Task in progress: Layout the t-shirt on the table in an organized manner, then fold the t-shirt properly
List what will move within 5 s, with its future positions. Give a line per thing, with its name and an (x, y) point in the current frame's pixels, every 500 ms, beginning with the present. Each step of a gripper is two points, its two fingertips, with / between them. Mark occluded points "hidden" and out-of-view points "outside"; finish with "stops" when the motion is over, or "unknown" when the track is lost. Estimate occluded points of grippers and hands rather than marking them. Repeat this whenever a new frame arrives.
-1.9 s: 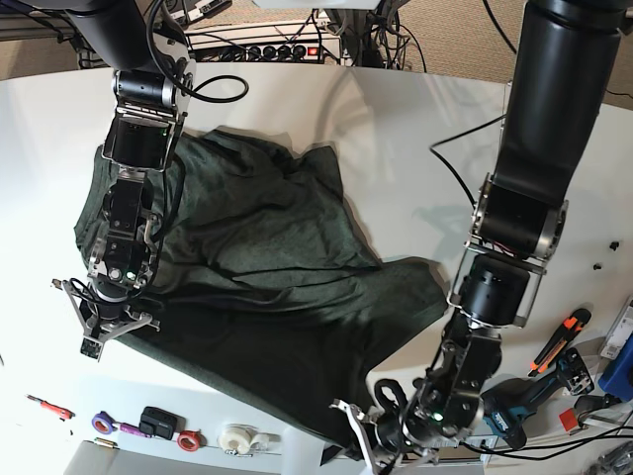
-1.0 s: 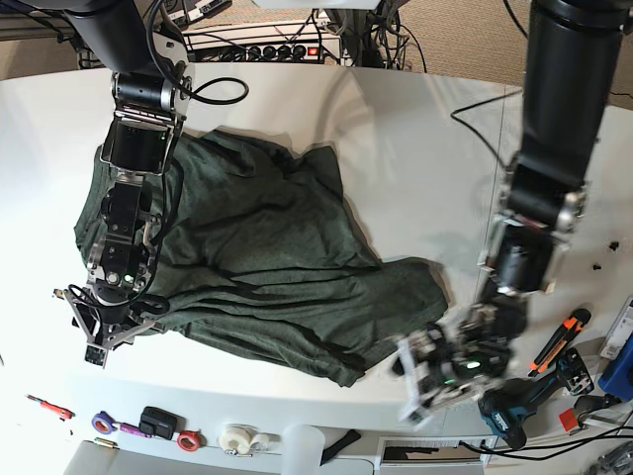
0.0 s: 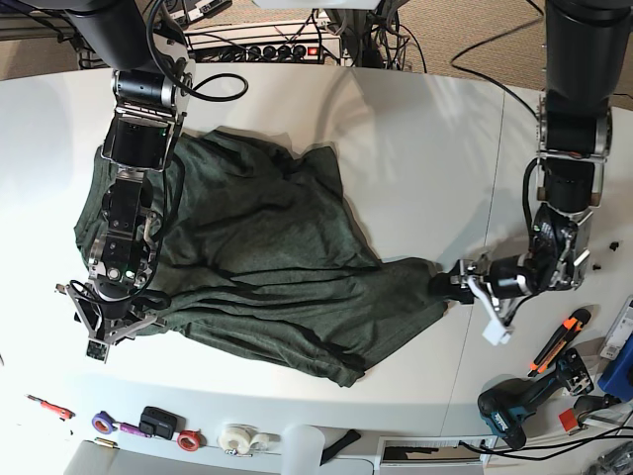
dark green t-shirt: (246, 253) (243, 253) (235, 252) (230, 250) stops
robot's left gripper: (451, 298)/(433, 298) (420, 306)/(417, 306) (321, 366)/(320, 365) (276, 340)/(255, 325) (356, 342)/(338, 331) (325, 303)/(323, 302) (291, 266)/(290, 265) (294, 244)/(276, 228) (304, 300)/(283, 285) (313, 316)/(290, 304) (317, 318)/(293, 307)
robot's right gripper: (120, 333)/(103, 327) (120, 333)/(103, 327) (127, 331)/(110, 325) (127, 330)/(111, 324) (128, 329)/(111, 323) (129, 325)/(112, 319) (132, 312)/(116, 307) stops

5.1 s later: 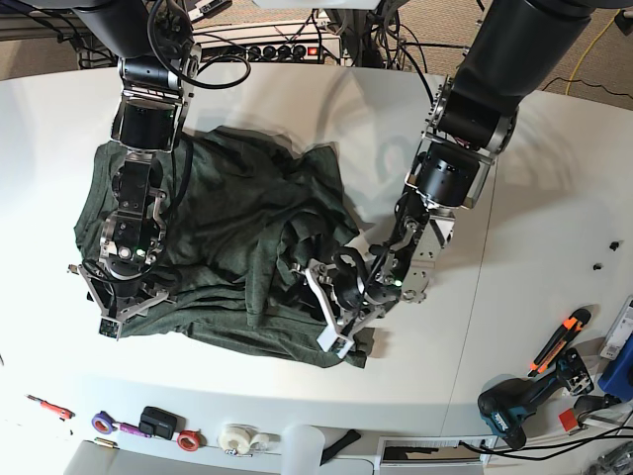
robot's left gripper: (315, 321)/(292, 309) (303, 309)/(279, 296) (312, 308)/(288, 297) (291, 298)/(276, 290) (296, 302)/(293, 300) (300, 312)/(298, 310) (321, 306)/(312, 300) (317, 313)/(305, 306) (304, 317)/(303, 315) (318, 325)/(316, 324) (340, 311)/(339, 310)

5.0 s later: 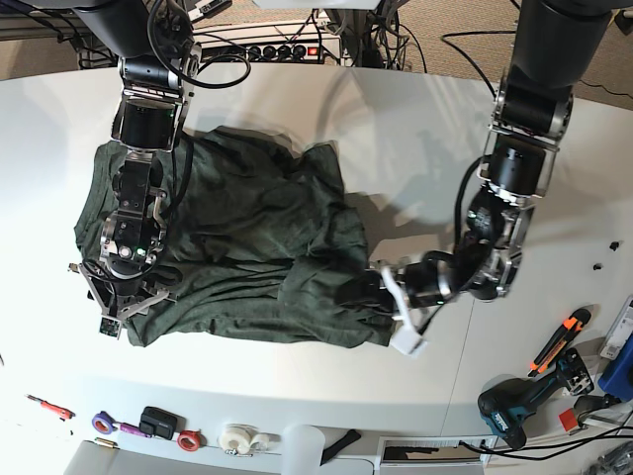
dark green t-shirt: (229, 243) (241, 242) (243, 241) (243, 241) (243, 241) (244, 241) (244, 241) (246, 241) (251, 241) stops
robot's left gripper: (340, 311)/(339, 310) (425, 311)/(424, 311) (439, 286)/(432, 287) (421, 284)/(412, 283) (407, 293)/(407, 292) (413, 285)/(404, 282) (412, 281)/(411, 281) (435, 288)/(435, 287) (481, 266)/(481, 266) (525, 282)/(524, 281) (506, 223)/(505, 222)
robot's right gripper: (132, 310)/(116, 305) (132, 310)/(116, 304) (134, 301)/(118, 296) (136, 294)/(120, 289) (151, 272)/(135, 268) (150, 273)/(134, 270) (150, 273)/(134, 270) (146, 272)/(130, 268) (131, 271)/(116, 266) (114, 290)/(99, 285) (114, 287)/(99, 282)

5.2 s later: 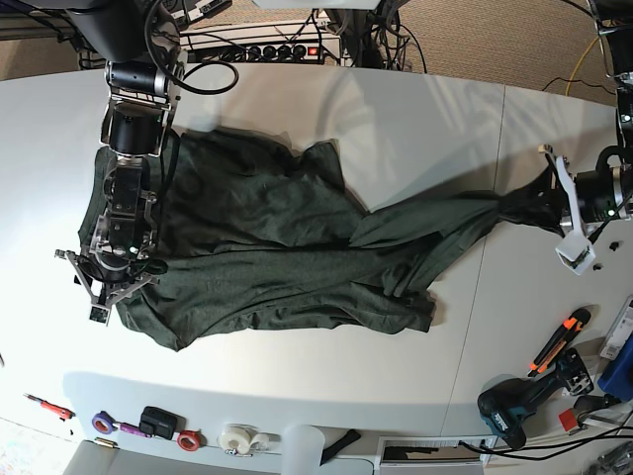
robot's left gripper: (503, 219)/(502, 218) (562, 282)/(542, 271) (567, 304)/(546, 293) (553, 305)/(536, 296) (470, 260)/(461, 254) (468, 262)/(459, 255) (468, 262)/(459, 256) (467, 258)/(458, 252) (466, 254)/(458, 248) (467, 254)/(458, 247) (459, 256)/(450, 250)
robot's right gripper: (112, 287)/(97, 282) (91, 299)/(76, 294) (77, 310)/(59, 307) (103, 169)/(103, 169) (108, 126)/(107, 126) (101, 189)/(100, 189) (138, 169)/(137, 169) (111, 188)/(111, 188) (73, 208)/(72, 208) (37, 229)/(36, 229) (75, 164)/(63, 150)

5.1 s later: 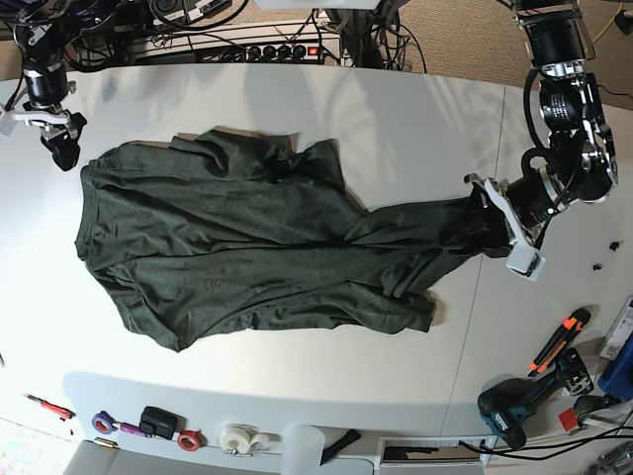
dark green t-shirt: (256, 240) (256, 240) (254, 239) (243, 232) (224, 222) stops
robot's left gripper: (455, 255)/(447, 249) (454, 254)/(445, 248) (453, 253)/(445, 247) (453, 253)/(444, 247) (355, 195)/(349, 185) (293, 133)/(287, 111) (264, 151)/(260, 129) (272, 148)/(272, 148) (261, 145)/(257, 121) (266, 158)/(260, 130) (259, 163)/(253, 139)
robot's right gripper: (79, 165)/(66, 150) (117, 163)/(104, 146) (123, 184)/(117, 170) (68, 167)/(67, 165) (29, 174)/(27, 172) (35, 173)/(33, 171) stops

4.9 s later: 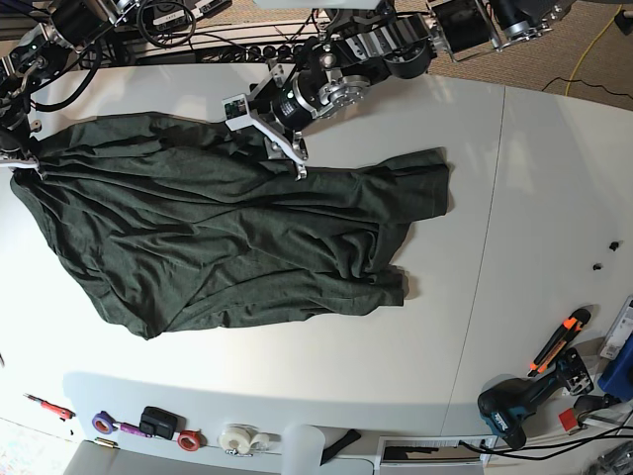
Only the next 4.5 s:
robot's left gripper: (257, 159)/(251, 133) (271, 159)/(271, 157) (327, 114)/(327, 112) (315, 95)/(315, 93) (291, 122)/(290, 120) (281, 155)/(280, 154) (280, 179)/(279, 178) (319, 213)/(319, 212) (350, 150)/(350, 149) (366, 130)/(365, 129)

